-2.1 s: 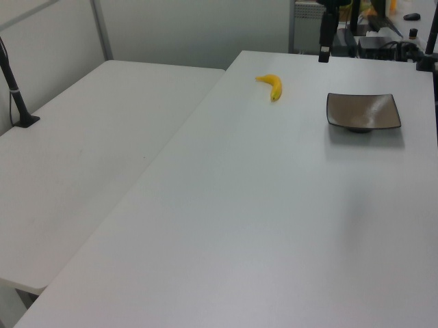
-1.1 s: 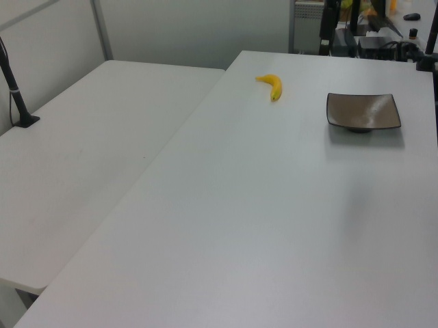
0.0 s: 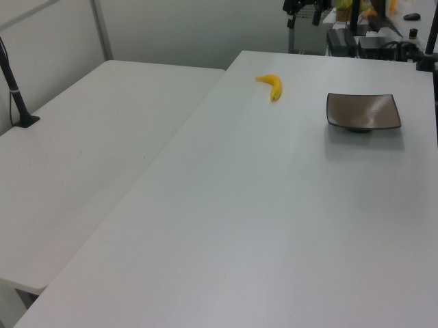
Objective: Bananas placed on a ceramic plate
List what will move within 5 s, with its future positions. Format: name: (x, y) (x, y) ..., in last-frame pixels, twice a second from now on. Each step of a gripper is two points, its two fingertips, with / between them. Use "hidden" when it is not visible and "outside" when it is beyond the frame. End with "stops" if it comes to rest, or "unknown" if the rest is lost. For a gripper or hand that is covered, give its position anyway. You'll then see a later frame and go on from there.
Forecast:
yellow banana: (274, 85) (274, 85) (274, 85) (274, 85) (274, 85) (274, 85) (274, 85) (274, 85) (271, 86) (271, 66) (278, 44)
black robot gripper: (290, 27)/(315, 25) (283, 29)/(309, 29) (278, 30)/(303, 32) (277, 48)/(300, 50) (271, 67)/(294, 68) (264, 82)/(286, 81) (266, 85)/(285, 84) (268, 87)/(283, 85) (271, 87)/(281, 84) (272, 68)/(281, 64) (280, 47)/(289, 42)

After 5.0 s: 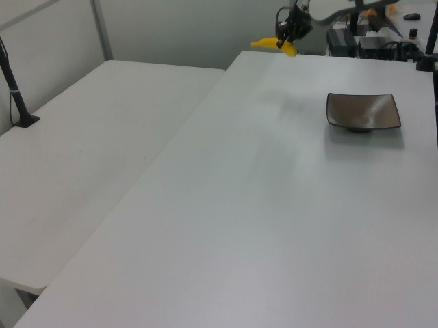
yellow banana: (277, 44) (296, 43) (328, 65) (361, 82) (376, 89) (379, 94) (373, 99) (371, 108) (369, 115) stops
black robot gripper: (279, 47)/(287, 42) (297, 44)/(304, 39) (329, 65)/(337, 58) (362, 81)/(372, 74) (376, 87)/(389, 82) (379, 92)/(392, 90) (373, 97)/(386, 97) (369, 103)/(384, 105) (358, 95)/(380, 104) (338, 81)/(359, 80) (318, 57)/(335, 52)

